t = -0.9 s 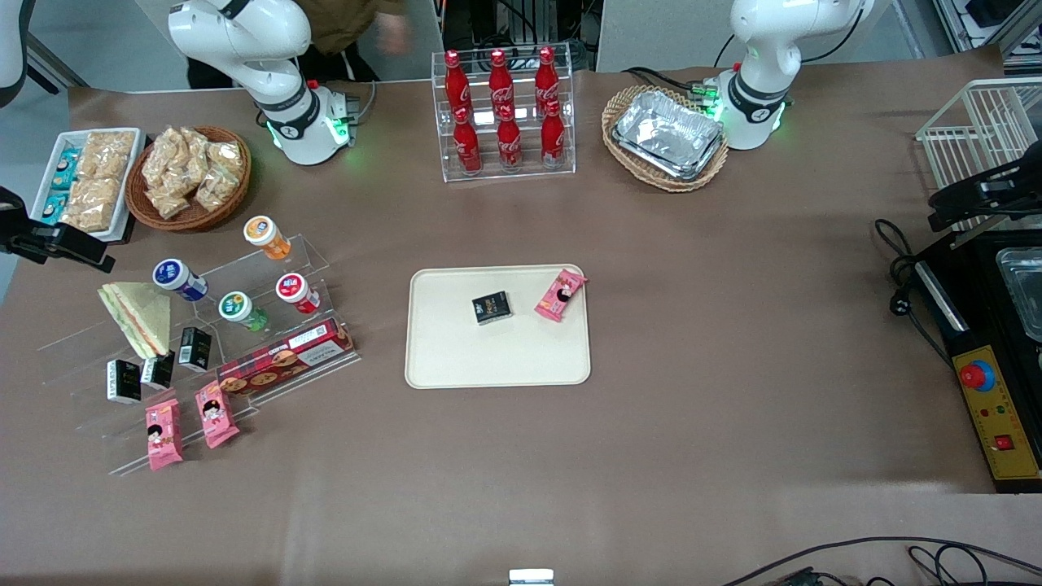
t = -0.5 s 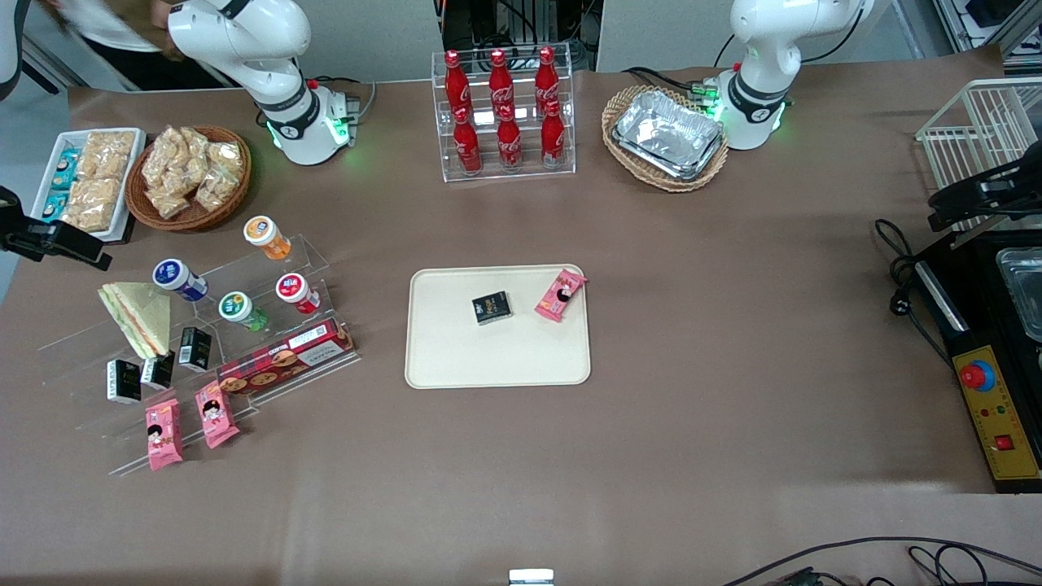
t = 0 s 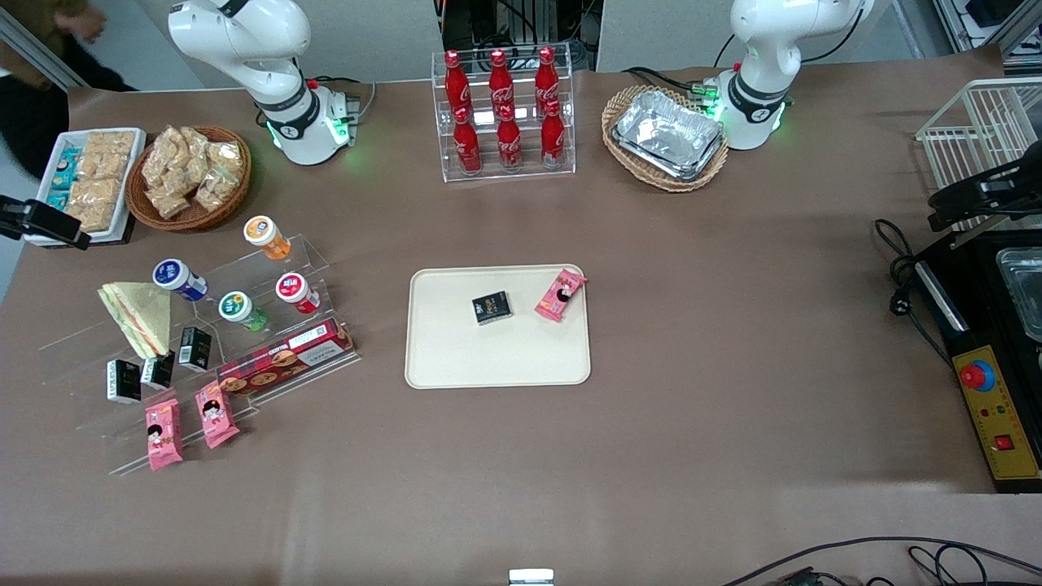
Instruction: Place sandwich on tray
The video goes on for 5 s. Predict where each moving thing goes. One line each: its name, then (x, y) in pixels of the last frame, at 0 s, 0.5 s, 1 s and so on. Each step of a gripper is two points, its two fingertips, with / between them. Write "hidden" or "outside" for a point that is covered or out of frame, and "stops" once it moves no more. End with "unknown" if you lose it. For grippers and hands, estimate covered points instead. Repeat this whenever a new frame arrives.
wrapped triangular sandwich: (140, 314) (140, 314) (140, 314) (140, 314) (140, 314) (140, 314) (135, 321) (120, 333) (159, 346) (269, 349) (394, 347)
gripper: (29, 236)/(89, 245) (21, 252)/(81, 253) (73, 281)/(127, 278) (78, 291)/(131, 284) (91, 305)/(142, 298) (99, 308)/(147, 303) (121, 311)/(144, 308) (97, 322)/(115, 318) (125, 337)/(147, 327) (257, 354)/(275, 339) (412, 348)/(422, 332)

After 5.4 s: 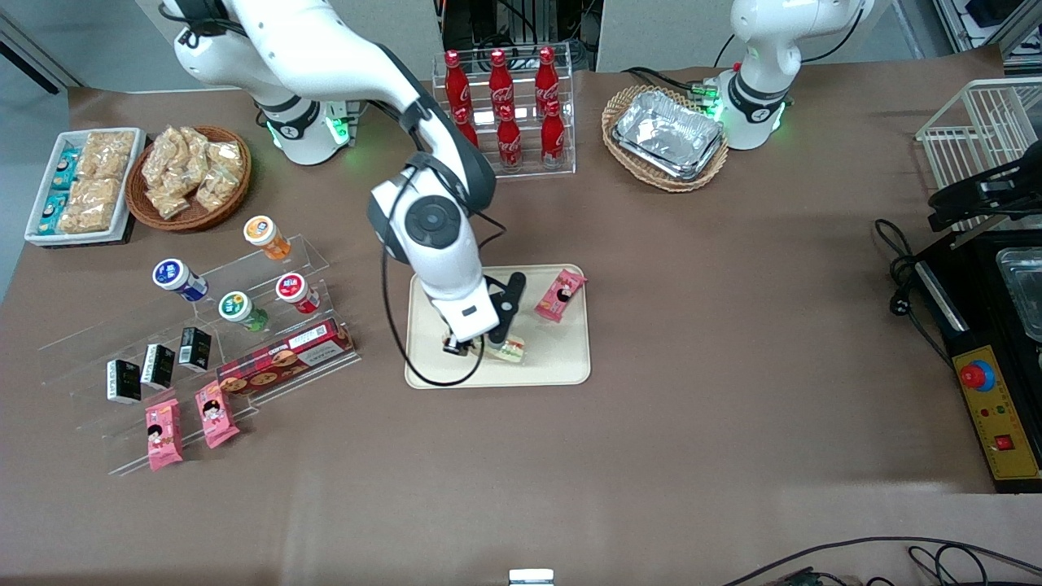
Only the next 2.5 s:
gripper: (470, 347)/(476, 331) (482, 356)/(487, 339) (481, 365)/(488, 344) (484, 371)/(499, 329) (365, 391)/(404, 347) (203, 382)/(258, 346)

